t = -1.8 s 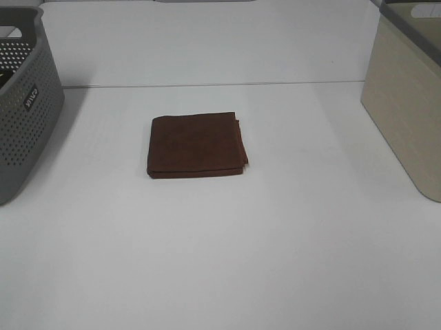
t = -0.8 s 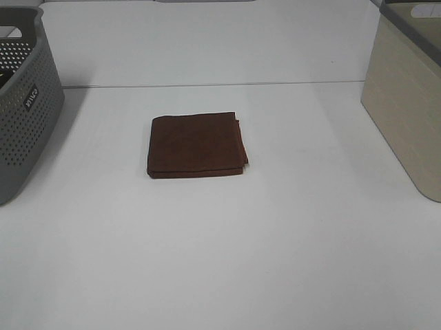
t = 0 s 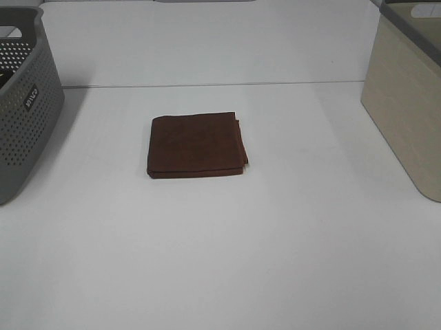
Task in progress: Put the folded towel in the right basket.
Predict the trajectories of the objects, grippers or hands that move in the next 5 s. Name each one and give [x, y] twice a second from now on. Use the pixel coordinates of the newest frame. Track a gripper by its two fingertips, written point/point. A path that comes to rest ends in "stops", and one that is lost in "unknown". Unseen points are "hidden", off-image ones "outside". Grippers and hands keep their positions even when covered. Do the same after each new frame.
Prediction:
black robot gripper: outside outside outside outside outside outside [340, 47]/[377, 56] [310, 68]/[344, 78] [261, 103]/[290, 114] [238, 128]/[262, 141] [223, 139]/[245, 146]

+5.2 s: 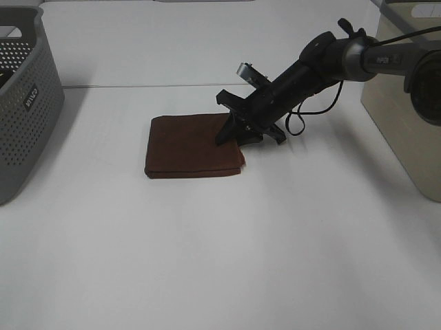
folded brown towel: [194, 146] [269, 96] [343, 46] [393, 12] hidden hidden hidden hidden hidden hidden hidden

